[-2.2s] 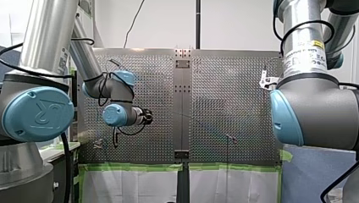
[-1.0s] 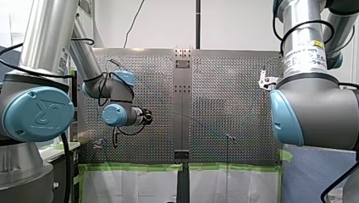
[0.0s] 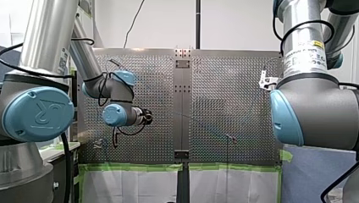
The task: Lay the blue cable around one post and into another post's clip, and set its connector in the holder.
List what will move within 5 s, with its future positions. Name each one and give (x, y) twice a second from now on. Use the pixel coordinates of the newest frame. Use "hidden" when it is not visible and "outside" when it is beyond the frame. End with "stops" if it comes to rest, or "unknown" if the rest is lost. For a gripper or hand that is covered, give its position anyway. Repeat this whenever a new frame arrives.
robot's left gripper: (151, 117) (151, 117) (151, 117) (151, 117) (151, 117) (151, 117) (151, 117) (152, 117) (149, 112) (144, 109) (144, 109)
robot's right gripper: (269, 86) (270, 86) (270, 86) (272, 86) (276, 86) (283, 91) (285, 84) (272, 80) (252, 85) (234, 89) (221, 92)

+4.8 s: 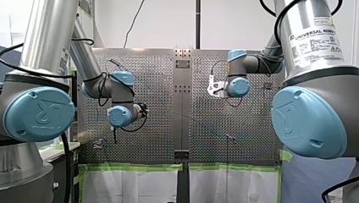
robot's right gripper: (225, 92) (213, 101) (208, 105) (199, 106) (191, 113) (190, 115) stops

